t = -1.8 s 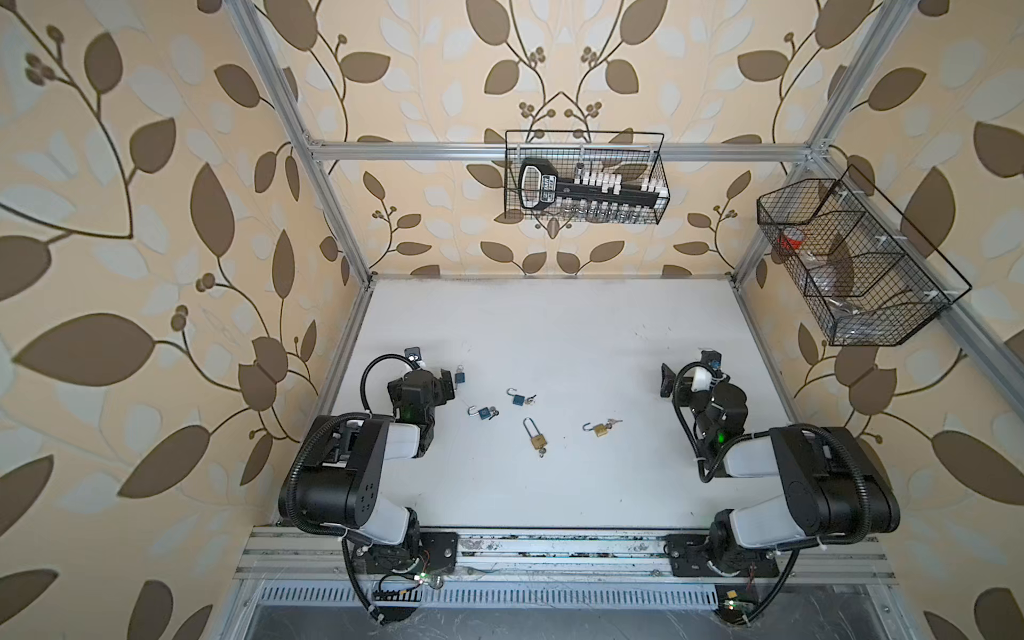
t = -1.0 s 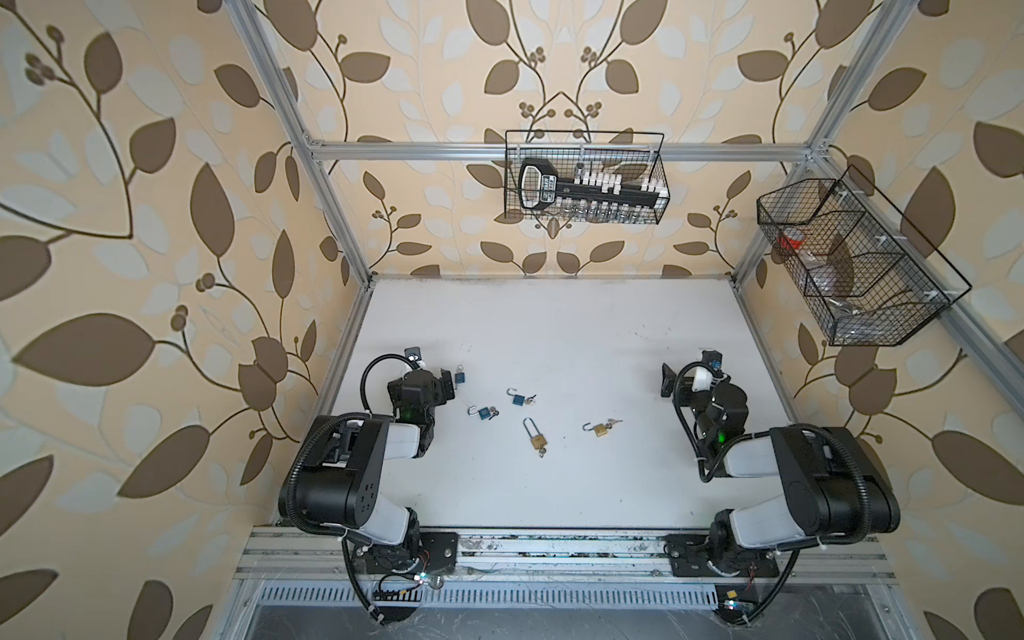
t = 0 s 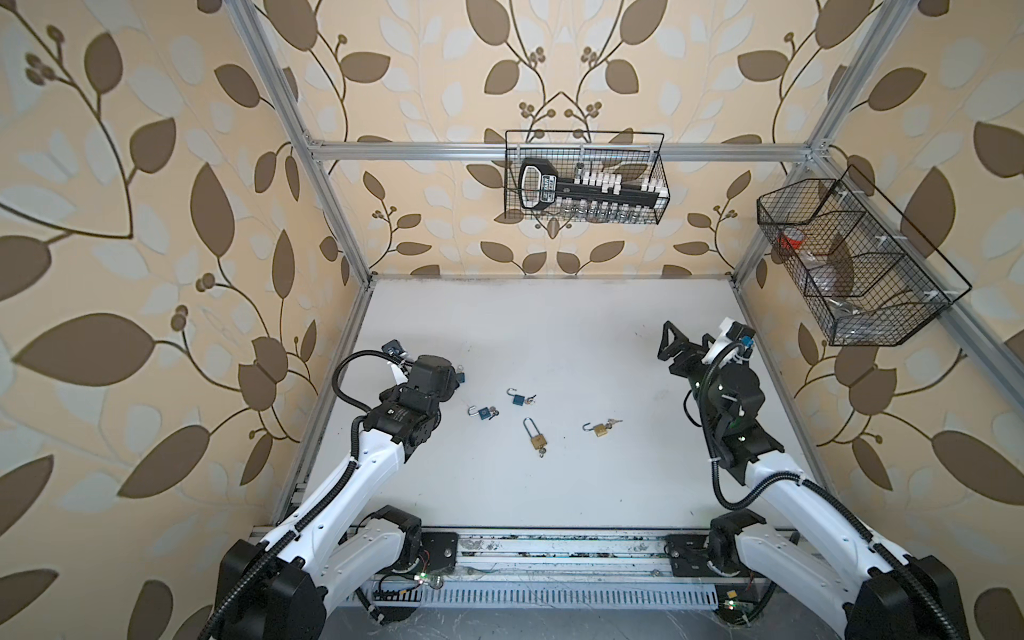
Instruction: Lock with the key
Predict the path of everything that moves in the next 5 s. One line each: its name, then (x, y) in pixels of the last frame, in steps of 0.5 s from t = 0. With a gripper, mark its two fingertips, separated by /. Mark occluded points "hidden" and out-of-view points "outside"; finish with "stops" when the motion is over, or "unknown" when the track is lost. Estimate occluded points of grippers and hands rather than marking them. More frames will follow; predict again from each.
long-shackle brass padlock: (534, 434) (534, 434) (534, 434) hidden hidden hidden hidden (547, 384) (557, 375) (564, 384) (567, 392)
robot's left gripper: (401, 389)/(440, 368) (480, 398)/(521, 394) (443, 406)/(481, 391) (441, 411)/(476, 392) (437, 417)/(473, 398) (429, 415)/(467, 396) (425, 411)/(463, 391) (455, 355)/(491, 350) (507, 339)/(530, 365) (556, 353)/(557, 392) (559, 378)/(557, 398)
robot's right gripper: (667, 324)/(703, 336) (592, 377)/(619, 376) (538, 453)/(560, 439) (528, 446)/(548, 434) (533, 446)/(547, 436) (531, 445)/(545, 436) (537, 447)/(547, 440) (550, 394)/(558, 386) (569, 380)/(573, 372) (578, 397)/(578, 386) (581, 404)/(580, 393)

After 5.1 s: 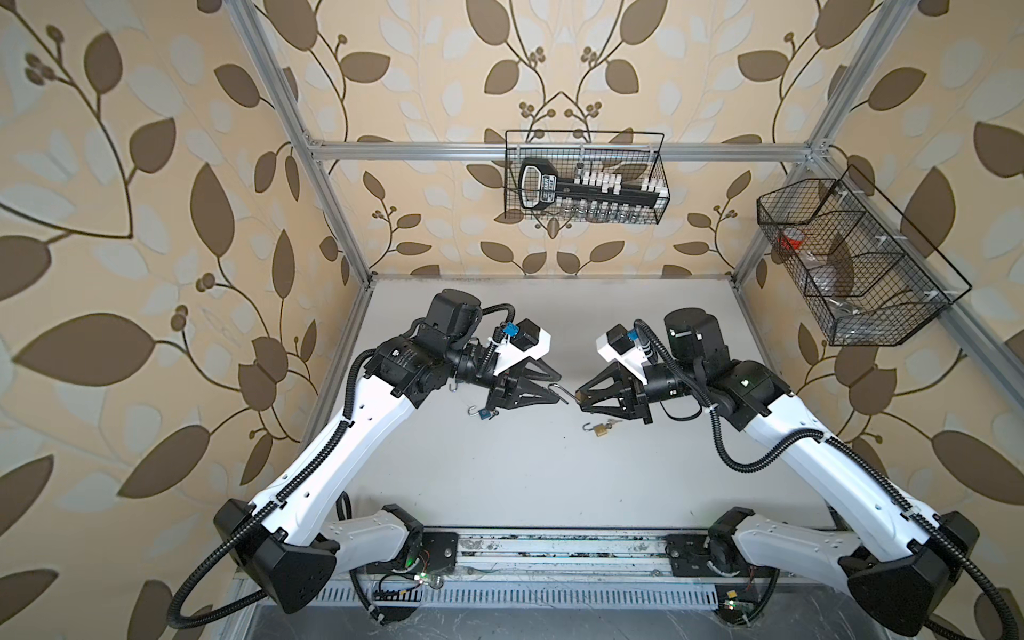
long-shackle brass padlock: (568, 392) (569, 392) (570, 391) (567, 356) (569, 327) (579, 329) (581, 333) stops
small silver key: hidden hidden hidden (584, 358) (588, 335) (603, 336) (608, 339) (608, 339) (608, 339) hidden hidden
robot's left gripper: (560, 380)/(558, 399) (562, 389)/(561, 396) (562, 393)/(562, 395) (561, 354)/(562, 355) (557, 321)/(557, 322) (566, 326)/(566, 327) (565, 329)/(565, 330) (564, 331)/(564, 332) (564, 332)/(565, 333) (564, 332)/(564, 333) (558, 326)/(562, 340)
robot's right gripper: (581, 405)/(580, 393) (581, 405)/(580, 393) (581, 405)/(579, 393) (590, 395)/(598, 352) (602, 348)/(604, 324) (605, 347)/(599, 314) (595, 348)/(592, 328) (593, 349)/(590, 332) (592, 344)/(590, 333) stops

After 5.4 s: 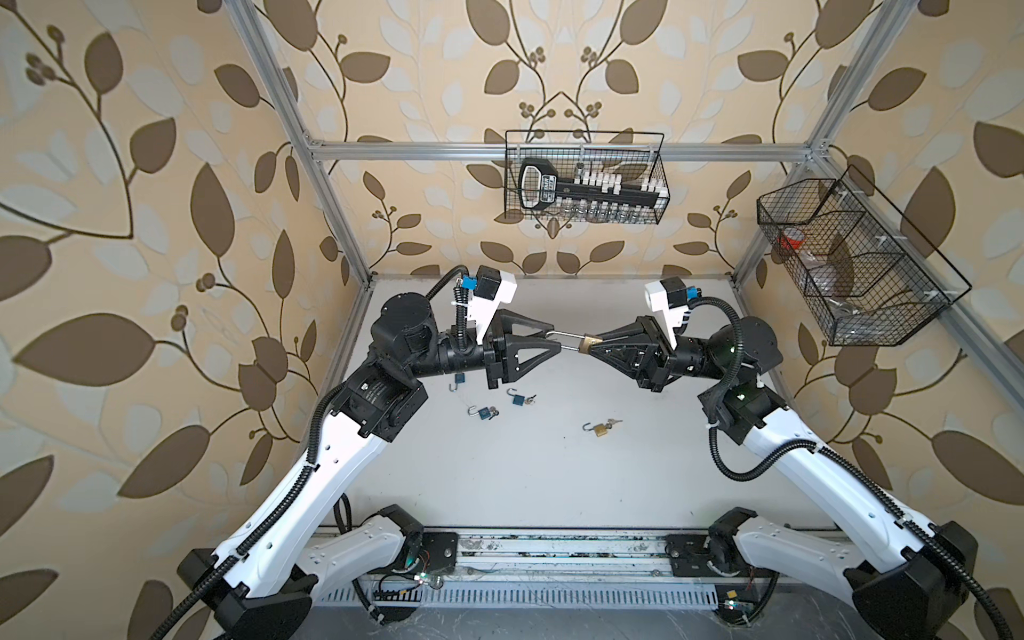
long-shackle brass padlock: (576, 342) (577, 344) (579, 346) (579, 346) (579, 343) (577, 346) (574, 354) (577, 361) stops
robot's left gripper: (554, 330)/(560, 346) (556, 334)/(559, 343) (558, 340)/(558, 342) (558, 341)/(558, 342) (566, 339)/(567, 341) (564, 340)/(565, 341) (566, 354)/(569, 370) (567, 361)/(568, 362) stops
robot's right gripper: (590, 347)/(589, 342) (592, 351)/(590, 346) (593, 352)/(592, 347) (592, 351)/(591, 346) (587, 348)/(585, 343) (590, 350)/(589, 345) (588, 358)/(586, 353) (588, 367)/(586, 361) (612, 365)/(609, 339) (610, 366)/(605, 350) (605, 363)/(605, 362)

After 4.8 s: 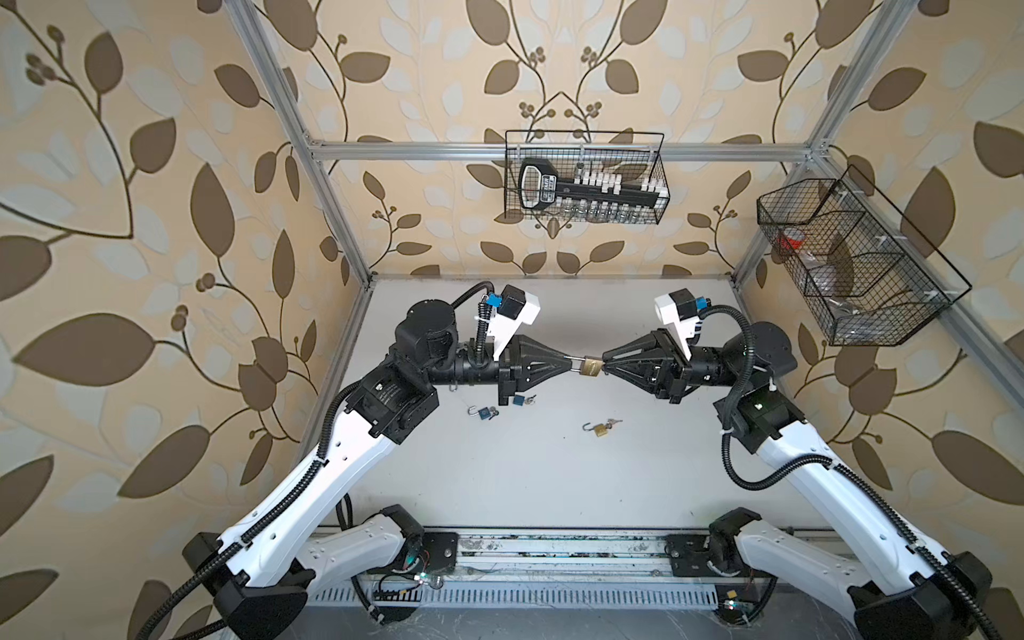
long-shackle brass padlock: (582, 365) (584, 366) (562, 354) (559, 361) (571, 361) (573, 372) (569, 383) stops
small silver key: (605, 366) (606, 368) (610, 368) (621, 361) (624, 375) (624, 379) (625, 383) (624, 386) (624, 390) (634, 389) (625, 392)
robot's left gripper: (571, 363)/(571, 364) (571, 363)/(571, 364) (548, 352)/(548, 354) (549, 360)/(549, 361) (567, 361)/(568, 362) (573, 369)/(574, 370) (569, 379)/(570, 379) (567, 383)/(567, 384) (566, 376)/(571, 381) (564, 366)/(578, 379) (551, 332)/(577, 345)
robot's right gripper: (606, 365)/(603, 357) (606, 364)/(606, 363) (618, 366)/(617, 364) (626, 362)/(627, 361) (629, 377)/(630, 377) (630, 380)/(631, 380) (629, 384)/(630, 384) (628, 387)/(628, 387) (628, 393)/(629, 393) (639, 391)/(640, 391) (630, 394)/(631, 394)

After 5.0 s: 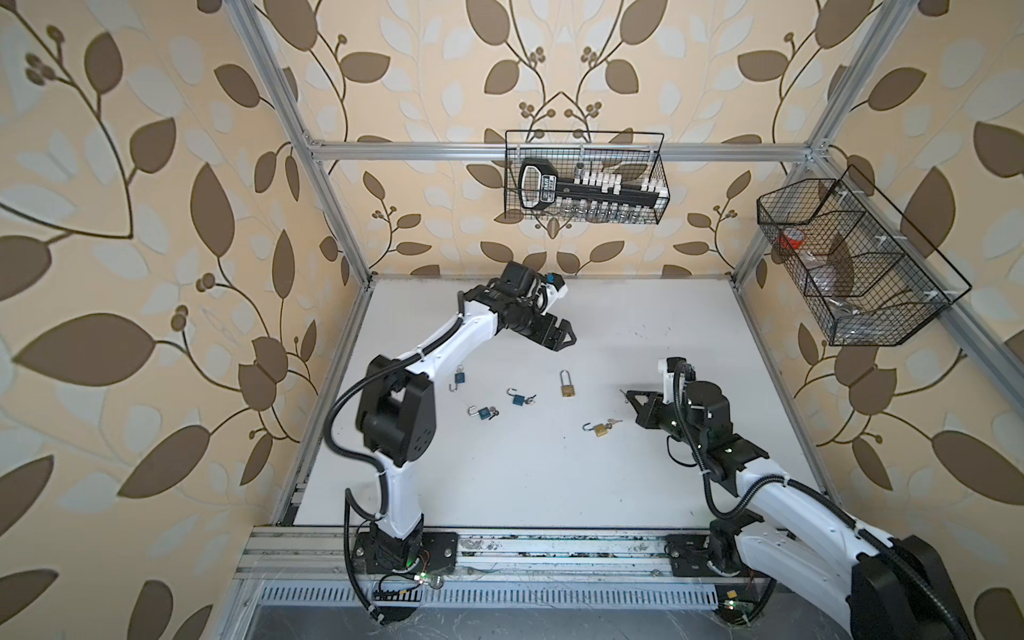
small silver key: (624, 392) (595, 395) (590, 391) (585, 386) (581, 382) (581, 382) (581, 382) (581, 382) hidden hidden hidden
robot's left gripper: (548, 330)/(575, 342) (503, 381)/(536, 385) (483, 383)/(518, 382) (482, 384)/(517, 383) (482, 388)/(518, 388) (529, 411)/(561, 424) (536, 410)/(567, 424) (535, 412)/(566, 426) (535, 412)/(566, 426) (527, 410)/(560, 423) (518, 401)/(553, 412)
robot's right gripper: (628, 394)/(629, 394) (598, 396)/(599, 396) (589, 383)/(590, 384) (583, 381)/(589, 383) (582, 374)/(596, 378) (590, 404)/(602, 402) (586, 413)/(599, 411) (591, 425)/(605, 423) stops

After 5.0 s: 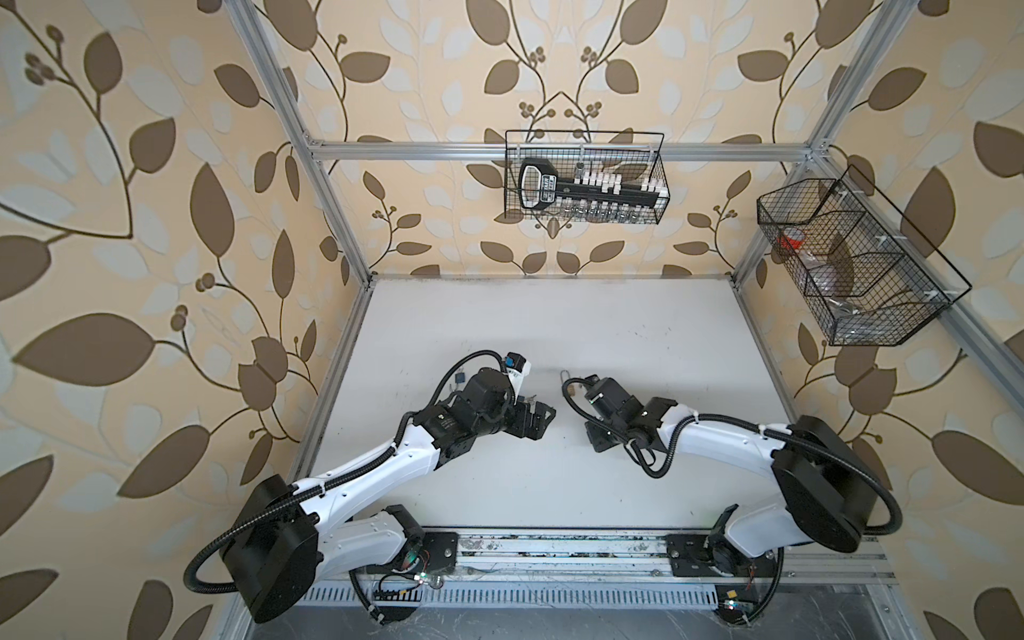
small brass padlock with key: hidden hidden (576, 390) (574, 405) (573, 405) (573, 405) (571, 380) (568, 355) (574, 347) (582, 343) (586, 341)
robot's left gripper: (518, 401)/(553, 412) (521, 358)/(556, 385) (533, 347)/(550, 393) (561, 369)/(561, 406) (565, 382)/(563, 405) (567, 393)/(565, 405) (566, 398)/(566, 399) (564, 356)/(564, 356) (554, 328)/(554, 328) (575, 337)/(575, 337) (575, 338)/(575, 339)
robot's right gripper: (592, 432)/(600, 428) (584, 391)/(590, 387) (573, 390)/(576, 381) (573, 408)/(574, 399) (572, 412)/(571, 402) (572, 412)/(571, 403) (573, 410)/(572, 400) (592, 376)/(603, 346) (609, 338)/(613, 316) (594, 351)/(592, 323) (586, 346)/(585, 336)

